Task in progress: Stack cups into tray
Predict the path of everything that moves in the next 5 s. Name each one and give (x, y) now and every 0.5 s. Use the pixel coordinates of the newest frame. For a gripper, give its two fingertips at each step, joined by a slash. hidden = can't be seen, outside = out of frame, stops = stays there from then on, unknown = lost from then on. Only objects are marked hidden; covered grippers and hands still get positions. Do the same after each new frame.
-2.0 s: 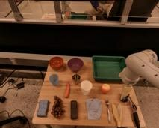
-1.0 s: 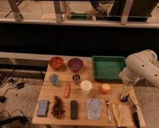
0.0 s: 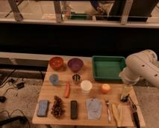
robot's right gripper: (124, 94)/(120, 76) (124, 94)/(120, 76) (124, 94)/(120, 76) (124, 94)/(120, 76) (120, 96)/(115, 78) (112, 99)/(106, 81) (104, 101)/(97, 83) (91, 103)/(86, 85) (80, 102)/(74, 85) (79, 102)/(73, 85) (78, 102)/(72, 85)

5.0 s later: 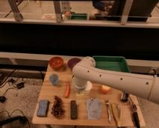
robot's right gripper: (78, 102)/(72, 85) (66, 99)/(60, 83) (61, 93)/(56, 78) (60, 93)/(54, 78) (60, 91)/(55, 76) (62, 88)/(57, 74) (61, 89)/(57, 74) (65, 86)/(61, 72) (71, 85)/(67, 71) (74, 85)/(71, 71) (77, 87)/(74, 73)

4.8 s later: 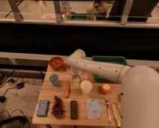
small shiny metal cup: (76, 79) (76, 79) (76, 79) (76, 79) (75, 81) (68, 80) (58, 79) (50, 77) (49, 78) (48, 76) (49, 76)
robot's right gripper: (76, 86)/(73, 72) (77, 88)/(74, 74) (75, 90)/(74, 76) (76, 90)/(75, 79) (75, 86)/(74, 83) (69, 84)/(69, 83) (58, 82)/(58, 81) (51, 81)/(51, 80) (50, 82)/(50, 81) (48, 79)/(48, 78) (51, 79)/(51, 78)

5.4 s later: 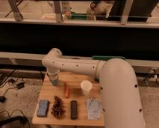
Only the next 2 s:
robot's right gripper: (52, 79)/(52, 78) (52, 79)/(51, 77) (52, 79)/(51, 78) (53, 81)/(50, 75) (54, 84)/(49, 73)

